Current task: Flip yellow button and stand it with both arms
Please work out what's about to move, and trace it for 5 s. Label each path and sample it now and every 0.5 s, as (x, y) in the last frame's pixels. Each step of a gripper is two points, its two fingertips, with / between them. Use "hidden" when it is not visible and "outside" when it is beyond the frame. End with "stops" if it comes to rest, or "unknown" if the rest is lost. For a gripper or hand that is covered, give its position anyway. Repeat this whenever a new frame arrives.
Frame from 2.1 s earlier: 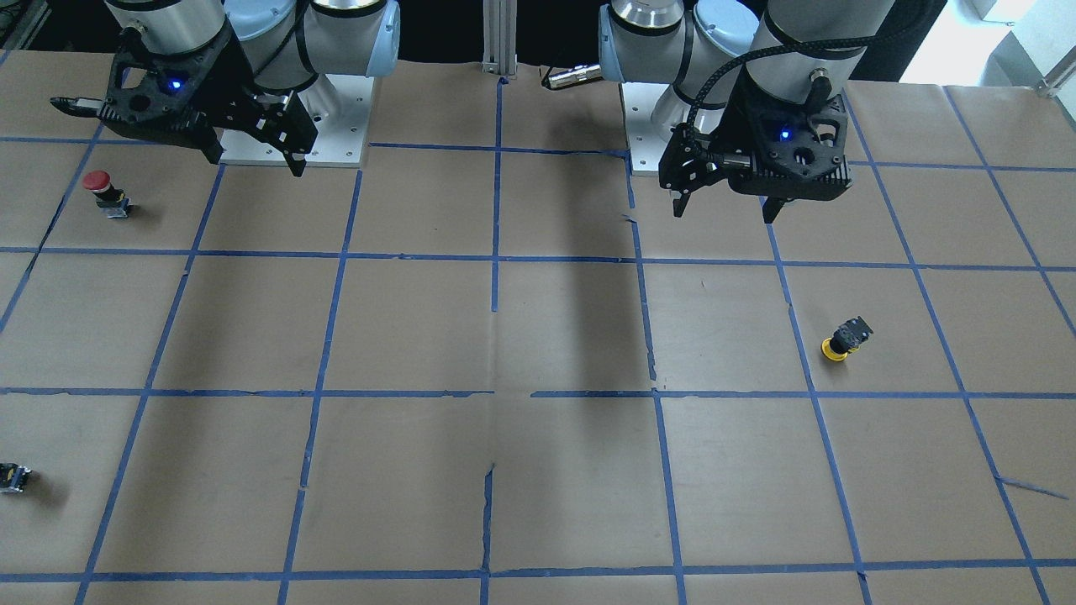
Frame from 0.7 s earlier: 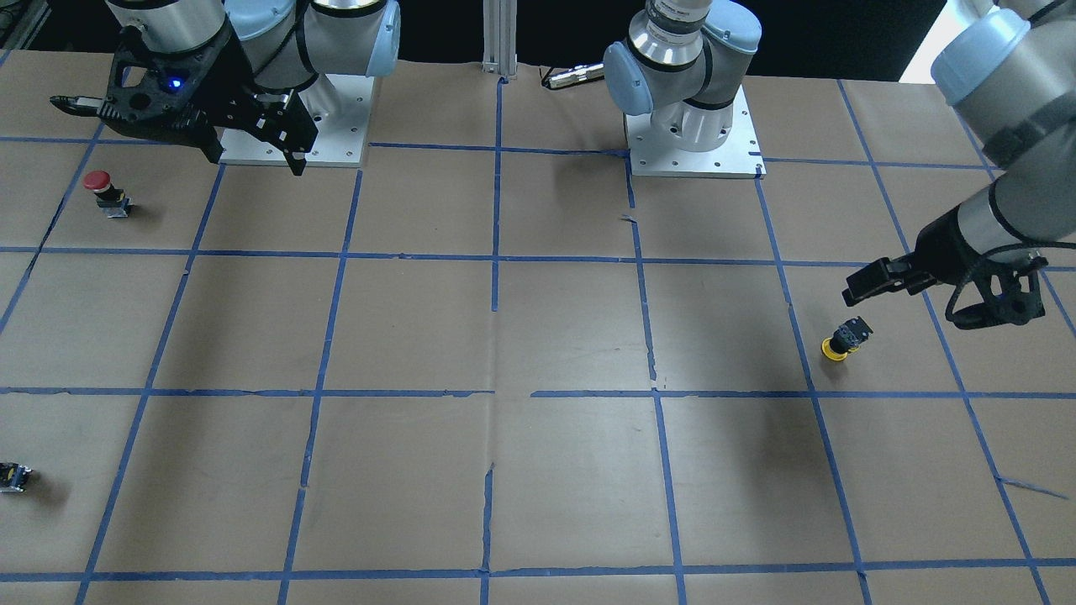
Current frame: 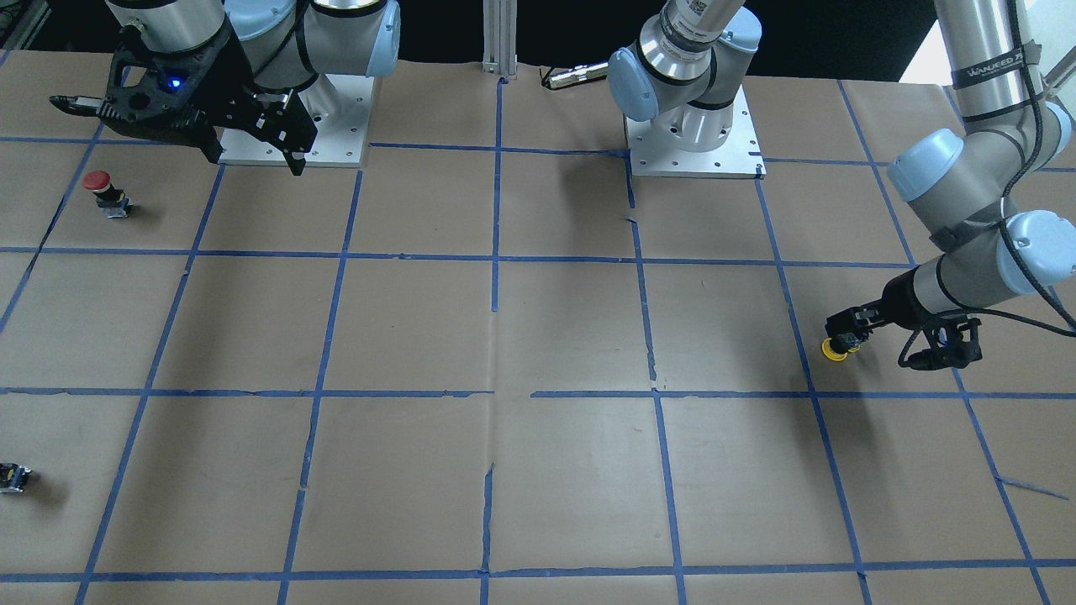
yellow push button: (846, 339) (762, 338) (678, 336) (596, 332) (539, 287) (481, 243) (453, 217) (443, 206) (436, 199) stops
robot's left gripper: (875, 320)/(829, 330) (858, 326)/(833, 331) (789, 336)/(774, 338) (609, 316)/(599, 319) (500, 256)/(500, 257) (474, 221)/(482, 220) (460, 205)/(467, 203) (445, 192)/(451, 189) (441, 188)/(447, 183) stops
robot's right gripper: (297, 169)/(222, 157) (297, 169)/(222, 158) (297, 169)/(222, 158) (296, 171)/(221, 160) (300, 171)/(225, 160) (296, 174)/(236, 158) (281, 156)/(249, 144) (318, 176)/(297, 165) (372, 215)/(348, 197) (389, 223)/(365, 200) (401, 221)/(381, 196)

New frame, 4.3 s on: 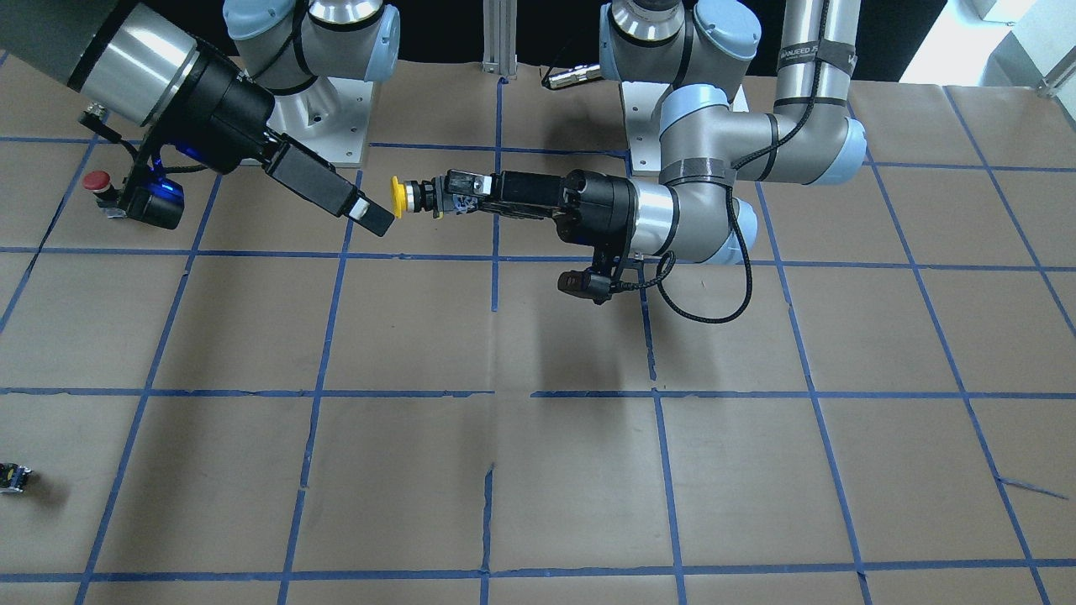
yellow push button: (435, 197) (435, 197) (434, 197) (433, 197) (421, 202) (407, 207) (275, 250) (181, 267) (93, 278) (62, 296) (46, 316)
robot's left gripper: (440, 185)/(445, 181) (439, 184)/(444, 180) (438, 184)/(444, 180) (438, 185)/(443, 181) (439, 186)/(446, 180) (445, 192)/(453, 173) (471, 226)/(441, 204) (571, 259)/(512, 258) (680, 205)/(612, 215) (729, 211)/(654, 219) (742, 212)/(666, 217)
robot's right gripper: (384, 223)/(360, 201) (396, 221)/(375, 197) (403, 220)/(384, 194) (415, 217)/(398, 194) (417, 215)/(408, 202) (390, 226)/(382, 213) (262, 265)/(252, 258) (184, 267)/(155, 274) (109, 280)/(77, 297) (70, 283)/(42, 302) (56, 315)/(30, 335)

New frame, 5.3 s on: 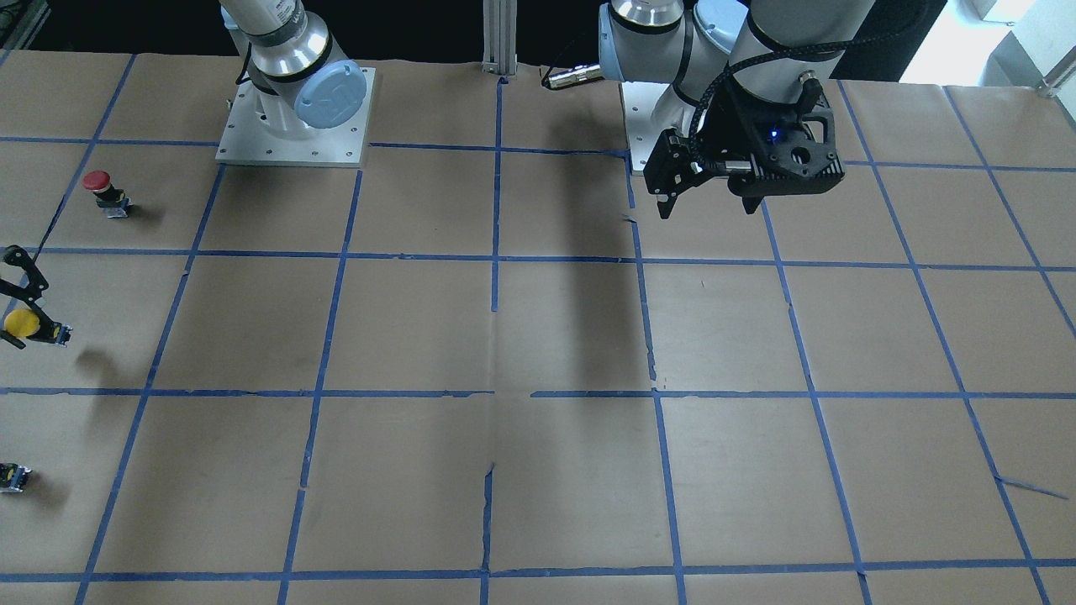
robot's right gripper: (54, 323)/(28, 343) (65, 319)/(41, 339) (67, 320)/(43, 340) (71, 311)/(31, 343) (52, 286)/outside (70, 233)/outside (204, 183)/(125, 183) (309, 155)/(233, 142) (305, 157)/(230, 141) (296, 158)/(219, 142) (297, 158)/(220, 143)

